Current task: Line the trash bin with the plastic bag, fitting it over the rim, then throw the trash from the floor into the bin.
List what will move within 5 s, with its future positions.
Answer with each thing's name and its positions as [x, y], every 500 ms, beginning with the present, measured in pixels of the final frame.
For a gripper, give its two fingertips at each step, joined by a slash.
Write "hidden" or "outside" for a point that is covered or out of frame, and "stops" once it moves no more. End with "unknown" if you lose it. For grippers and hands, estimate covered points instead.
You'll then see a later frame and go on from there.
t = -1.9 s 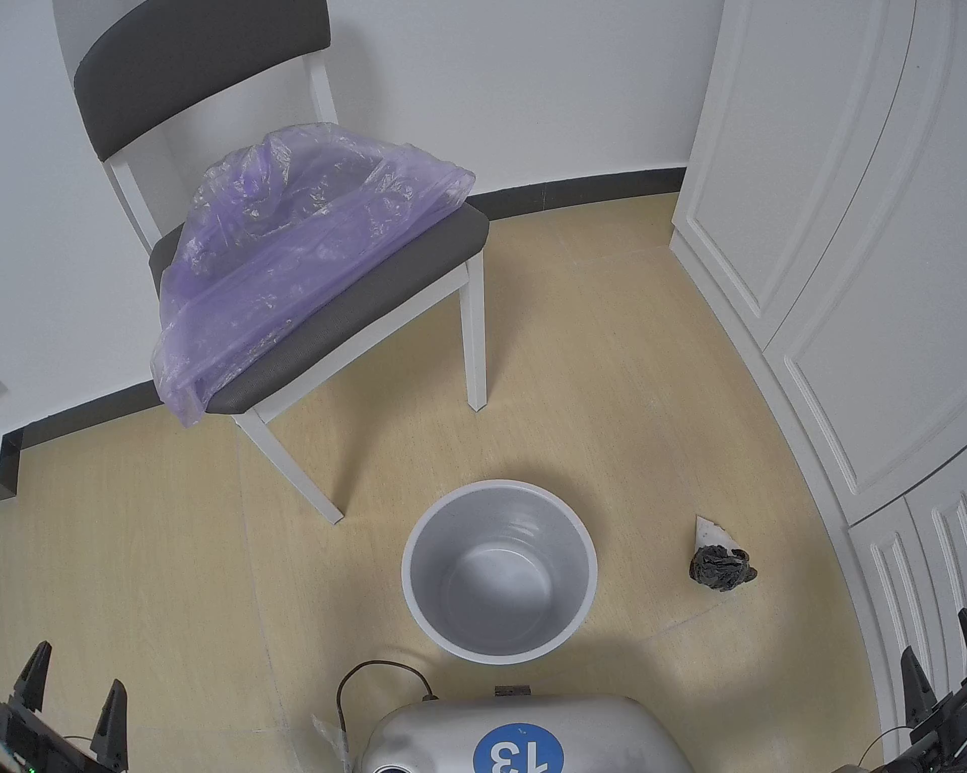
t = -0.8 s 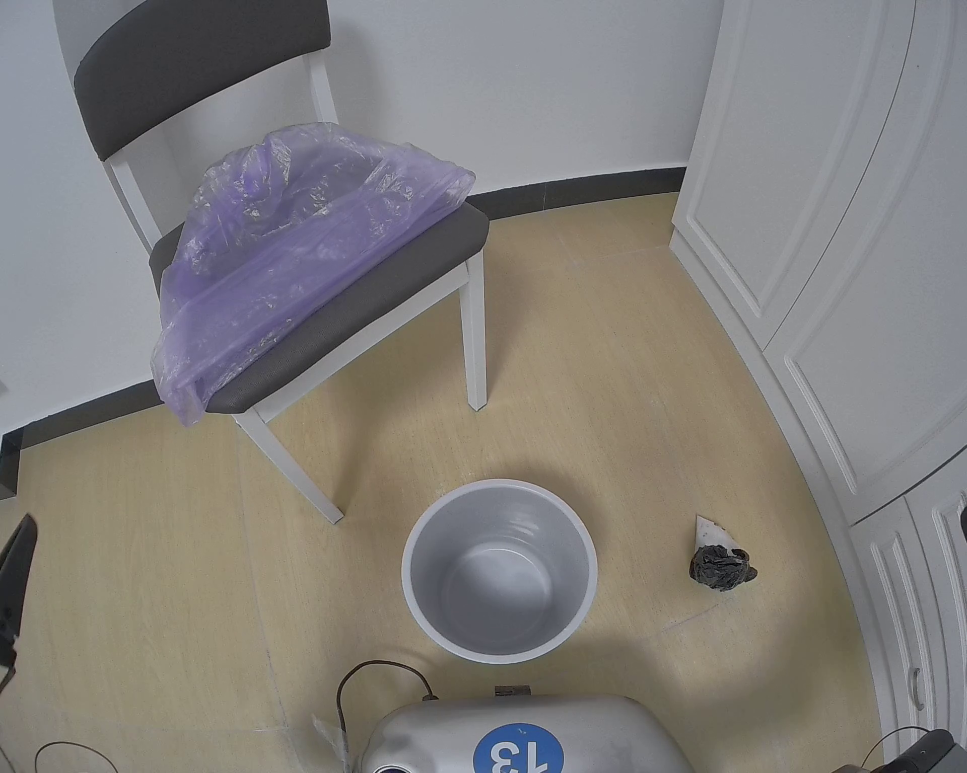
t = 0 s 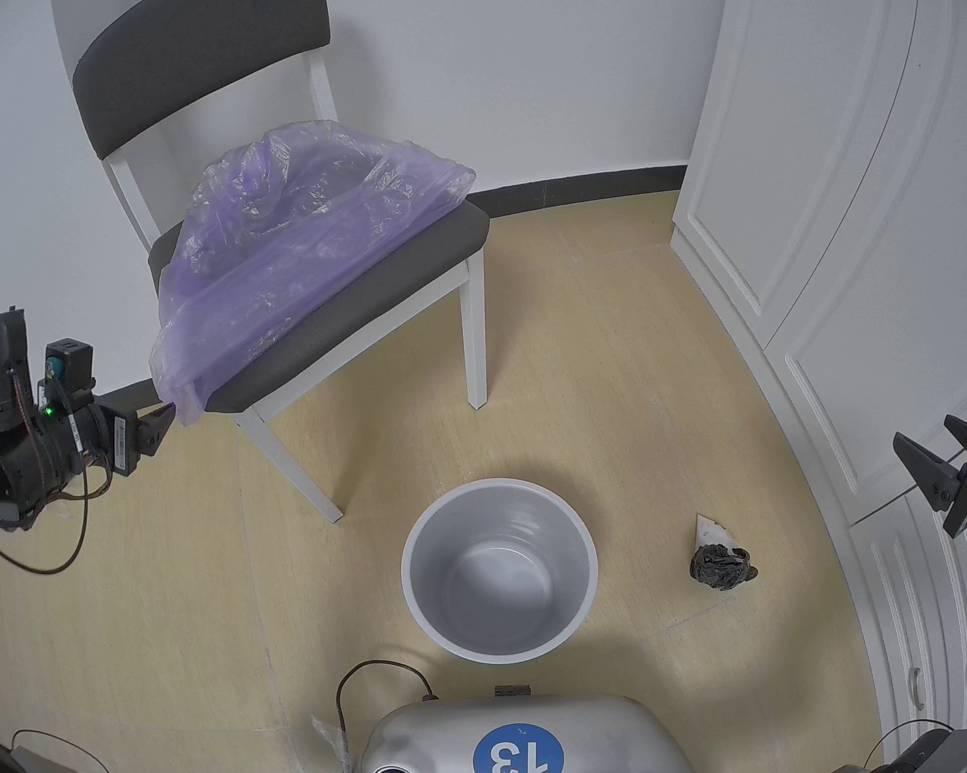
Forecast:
purple plastic bag: [296, 249] [296, 249] [296, 249] [296, 249] [298, 247] [311, 236] [346, 197] [417, 171] [501, 203] [532, 234] [543, 221]
robot's left gripper: [99, 381]/[174, 410] [119, 373]/[191, 404] [121, 357]/[192, 391] [122, 355]/[192, 390] [152, 370]/[155, 372] [173, 274]/[177, 275] [270, 92]/[275, 93] outside outside outside outside
robot's right gripper: [901, 437]/[948, 422] [898, 437]/[946, 422] [901, 432]/[948, 418] [902, 431]/[949, 417] [902, 430]/[949, 417] [887, 447]/[933, 426] [854, 490]/[902, 456] [819, 516]/[864, 485] [835, 461]/[876, 449] [802, 457]/[846, 461] [767, 423]/[803, 453]

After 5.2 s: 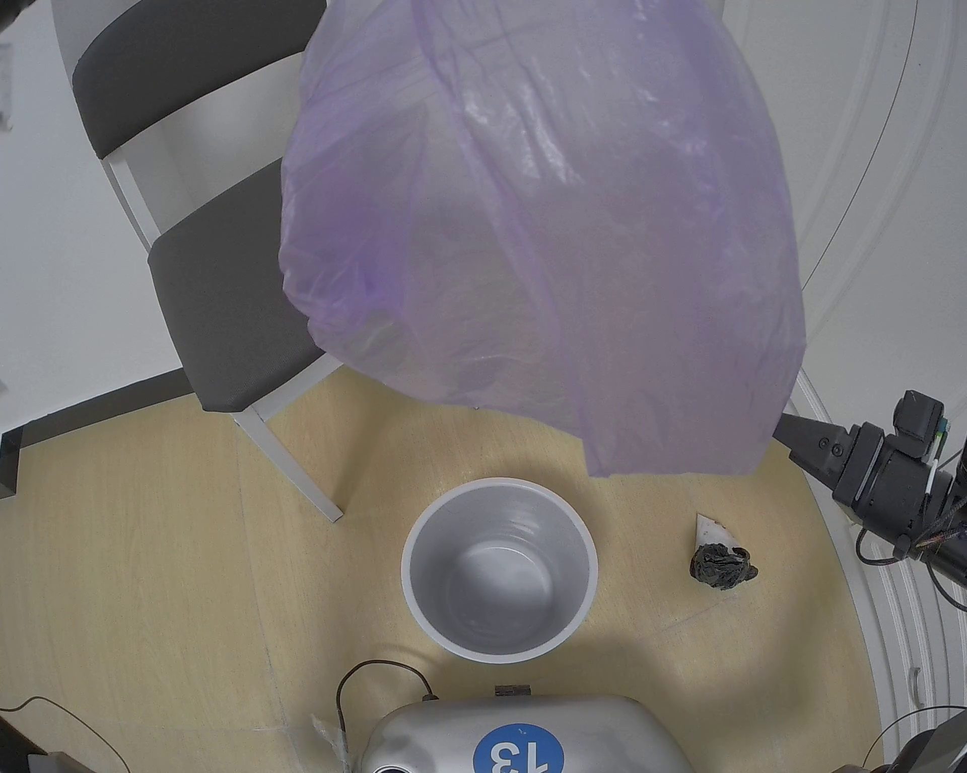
purple plastic bag: [547, 216] [559, 202] [571, 196] [576, 202] [577, 208] [556, 260] [476, 476] [508, 498] [540, 492] [570, 467] [553, 502]
robot's left gripper: outside outside outside outside outside [460, 8]/[469, 10] [252, 379]/[257, 384] [254, 455]/[259, 460] [321, 368]/[326, 372] [479, 399]/[485, 402] [518, 442]/[524, 444]
robot's right gripper: [762, 412]/[793, 451] [744, 415]/[763, 457] [746, 388]/[750, 442] [738, 410]/[741, 457] [740, 435]/[740, 439] [749, 455]/[750, 456] [752, 507]/[754, 506] [805, 450]/[808, 448] [806, 404]/[808, 401] [650, 381]/[653, 379] [560, 441]/[564, 438]

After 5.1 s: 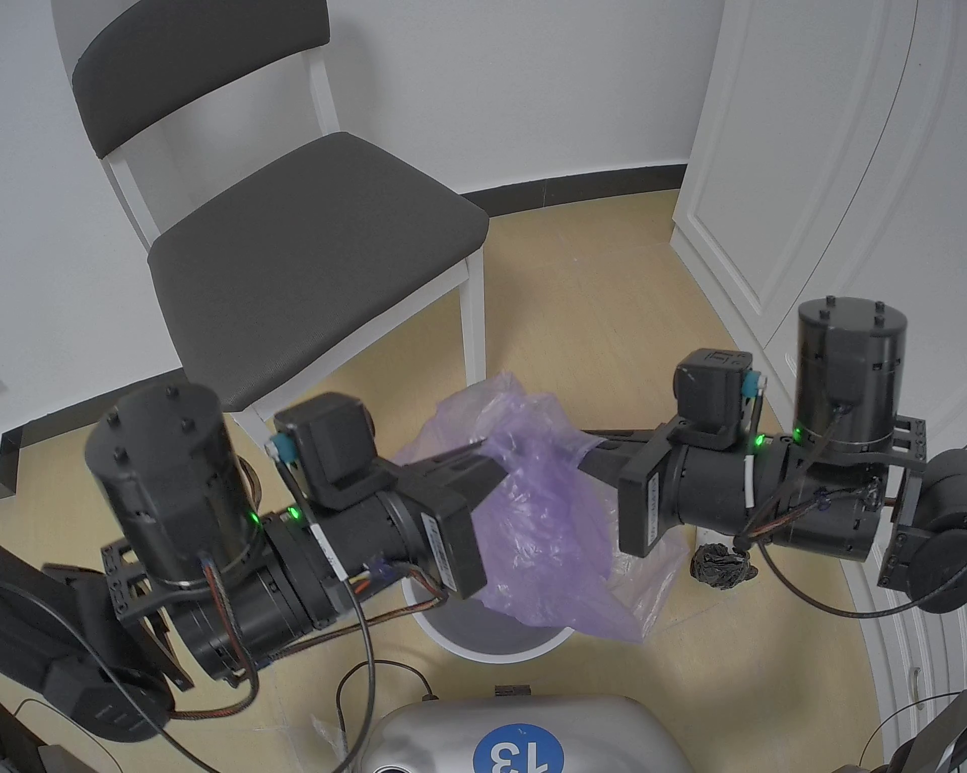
purple plastic bag: [545, 513] [550, 540] [538, 540] [522, 540] [510, 542] [519, 537] [514, 541] [486, 559] [462, 589] [436, 560] [451, 548]
robot's left gripper: [518, 465]/[523, 467] [511, 513]/[516, 515] [466, 517]/[470, 518] [420, 535]/[423, 536] [404, 529]/[407, 530] [433, 513]/[436, 514] [406, 515]/[409, 515] [353, 524]/[356, 525] [362, 515]/[365, 516] [335, 434]/[338, 435] [351, 405]/[354, 406]
robot's right gripper: [554, 452]/[558, 449] [557, 476]/[560, 474] [530, 493]/[534, 491] [499, 494]/[503, 492] [462, 495]/[465, 493] [528, 454]/[532, 453] [529, 481]/[533, 480] [453, 498]/[457, 497] [462, 599]/[466, 598] [468, 540]/[472, 539] [516, 518]/[519, 518]

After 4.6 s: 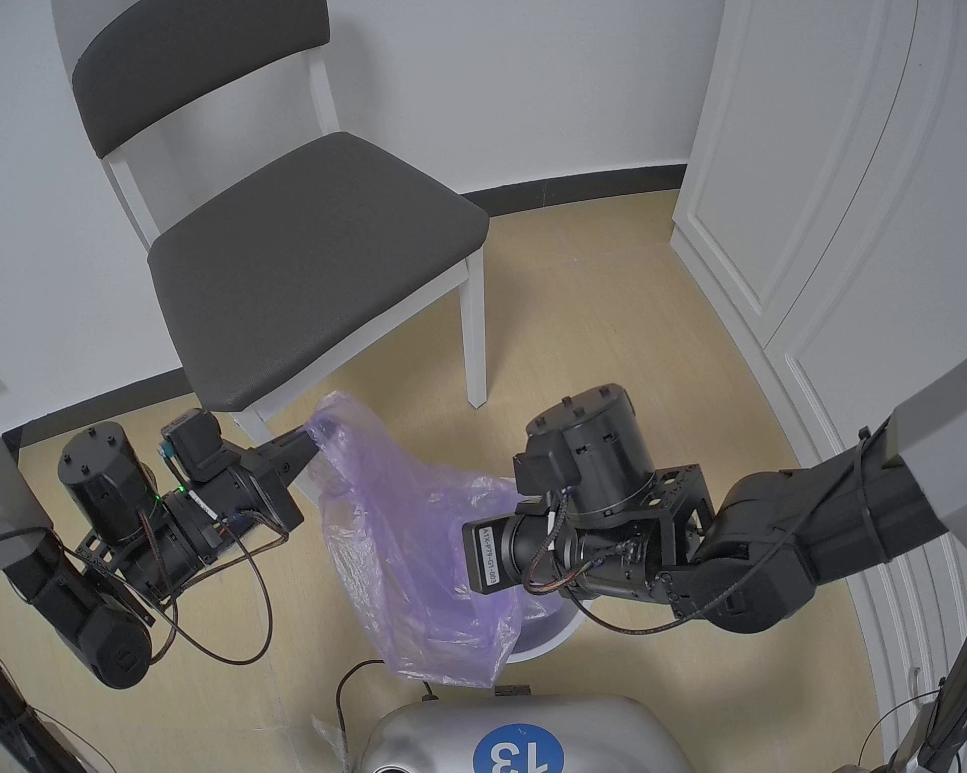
purple plastic bag: [432, 551] [456, 547] [487, 561] [518, 584] [538, 594] [528, 596] [507, 605] [504, 612] stops
robot's left gripper: [332, 424]/[335, 424] [364, 408]/[367, 409] [420, 451]/[423, 452] [462, 502]/[465, 503] [521, 512]/[524, 512] [478, 524]/[481, 524] [383, 546]/[386, 548] [368, 575]/[370, 577] [371, 590]/[373, 591] [369, 584]/[371, 585] [350, 576]/[396, 605]
robot's right gripper: [471, 533]/[475, 532] [529, 522]/[532, 522] [596, 535]/[600, 534] [620, 545]/[623, 545] [624, 547]/[627, 547] [624, 544]/[627, 543] [648, 562]/[651, 561] [663, 616]/[666, 614] [649, 639]/[658, 632] [672, 661]/[734, 597] [569, 615]/[639, 541]

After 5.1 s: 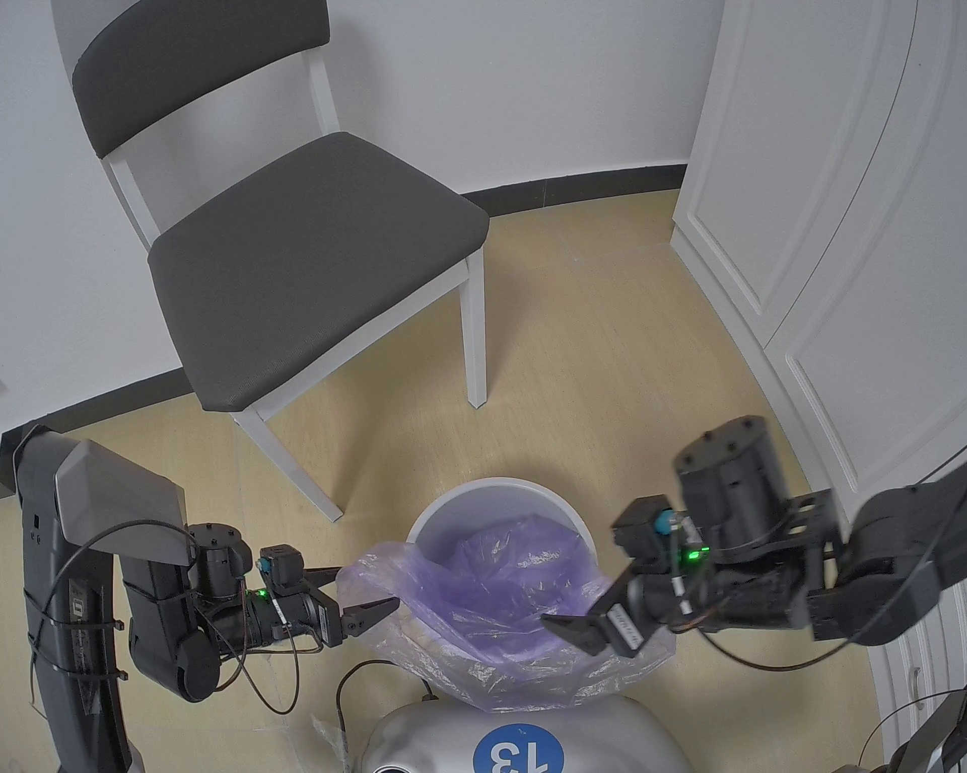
purple plastic bag: [505, 619] [504, 616] [503, 613] [502, 602] [498, 573] [498, 562] [496, 568] [496, 568] [497, 564] [500, 547] [500, 546]
robot's right gripper: [531, 620]/[600, 546] [423, 648]/[480, 582] [445, 628]/[456, 615] [477, 561]/[479, 559] [506, 429]/[509, 427] [494, 421]/[530, 401] [516, 493]/[578, 444] [509, 567]/[567, 511] [555, 522]/[558, 519] [578, 451]/[581, 450] [585, 445]/[587, 443]

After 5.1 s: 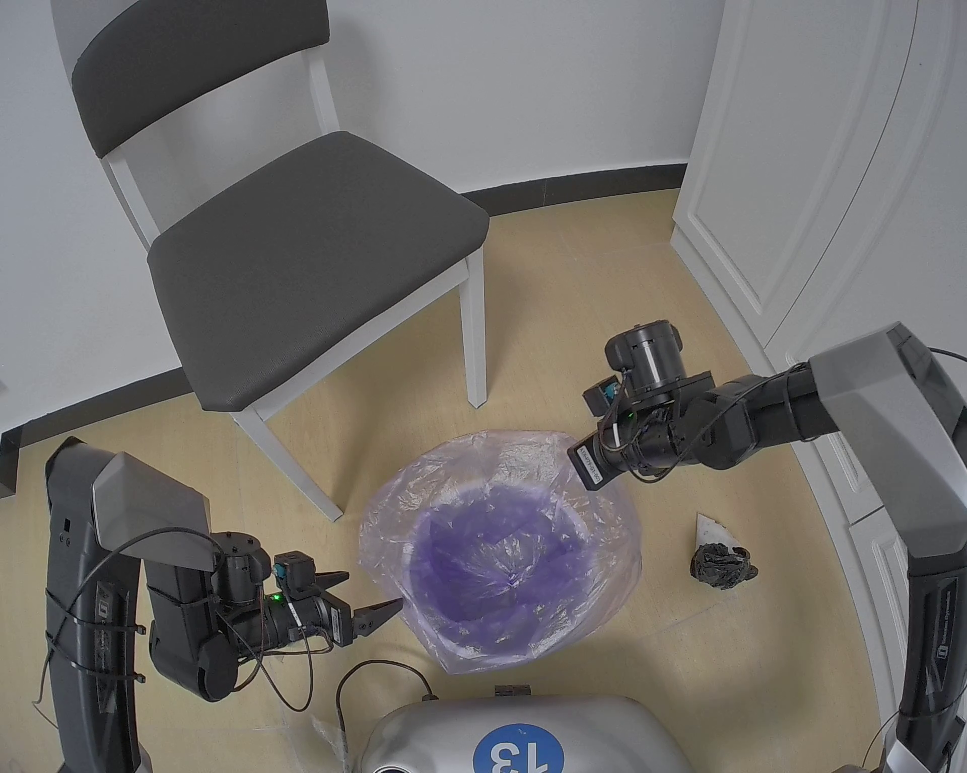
purple plastic bag: [500, 547] [494, 558] [496, 558] [498, 563] [499, 568] [500, 572] [500, 574] [500, 573] [501, 564] [503, 537] [503, 506]
robot's left gripper: [350, 579]/[401, 608] [345, 554]/[399, 580] [343, 520]/[402, 542] [345, 518]/[403, 537] [344, 519]/[401, 535] [350, 537]/[404, 552] [346, 533]/[401, 547] [323, 531]/[382, 548] [304, 537]/[365, 559] [300, 524]/[362, 546] [297, 520]/[361, 544]
robot's right gripper: [580, 455]/[582, 453] [551, 466]/[612, 427] [593, 539]/[649, 487] [613, 549]/[669, 499] [614, 551]/[669, 508] [604, 564]/[657, 525] [598, 561]/[652, 523] [630, 544]/[688, 502] [697, 546]/[754, 508] [707, 547]/[763, 513] [704, 520]/[759, 495]

